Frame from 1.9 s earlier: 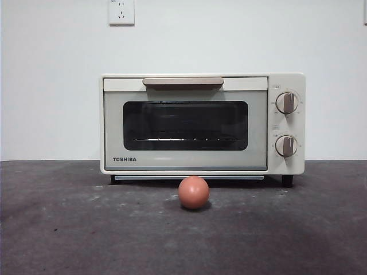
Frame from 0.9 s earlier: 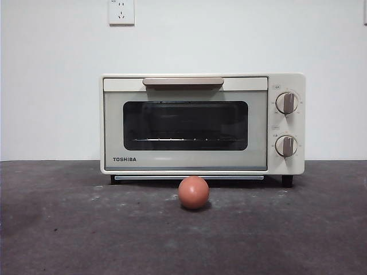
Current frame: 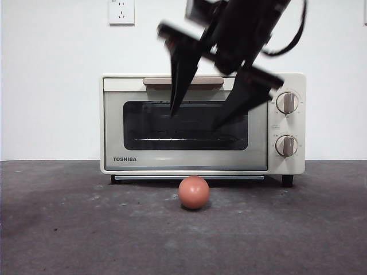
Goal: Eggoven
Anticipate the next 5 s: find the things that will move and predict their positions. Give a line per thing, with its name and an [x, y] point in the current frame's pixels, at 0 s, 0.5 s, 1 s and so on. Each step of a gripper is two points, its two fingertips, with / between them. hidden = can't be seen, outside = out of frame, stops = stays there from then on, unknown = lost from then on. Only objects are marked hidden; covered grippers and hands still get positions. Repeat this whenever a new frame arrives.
brown egg: [194, 192] [194, 192] [194, 192] [195, 194] [220, 69] hidden hidden hidden hidden hidden hidden
oven door with window and handle: [186, 124] [186, 124] [186, 124] [186, 124] [186, 124] [186, 124] [186, 124] [186, 124] [186, 124] [184, 148] [183, 179]
left gripper: outside outside outside outside [53, 36]/[57, 30] [135, 40]/[137, 35] [161, 67]/[163, 63] [169, 78]/[172, 76] [185, 82]/[187, 79] [201, 105]/[205, 101] [191, 110]/[196, 106]
right gripper: [172, 116]/[213, 128] [170, 183]/[213, 185] [174, 200]/[211, 202] [175, 202]/[209, 203] [196, 72]/[235, 77] outside outside outside outside outside outside

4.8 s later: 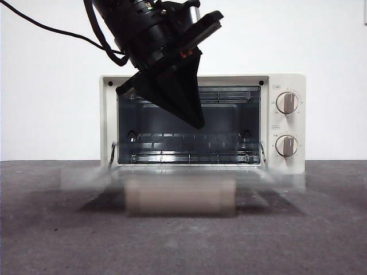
brown egg: hidden hidden [237, 85] [219, 122] [216, 134] [216, 134] [216, 134] [216, 134] [216, 134] [216, 134] [218, 126]
oven door with window and handle: [183, 177] [183, 180] [183, 180] [183, 180] [183, 180] [183, 180] [183, 180] [183, 180] [183, 180] [184, 179] [187, 157]
left gripper: [199, 128]/[204, 125] [188, 101]/[193, 98] outside outside outside outside outside outside [72, 187]/[76, 183] [81, 190]/[84, 186] [94, 173]/[97, 169]
right gripper: outside outside [217, 90]/[249, 91] [202, 127]/[231, 126] [199, 139]/[227, 138] [198, 139]/[228, 139] [200, 113]/[232, 117] [205, 71]/[237, 78] outside outside outside

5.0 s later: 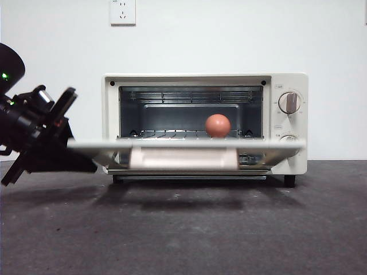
oven door with window and handle: [187, 155] [186, 124] stops
left gripper: [94, 171]/[97, 167] [116, 113]/[116, 110] [116, 80]/[117, 76] [87, 37]/[89, 32] outside outside outside outside outside outside outside

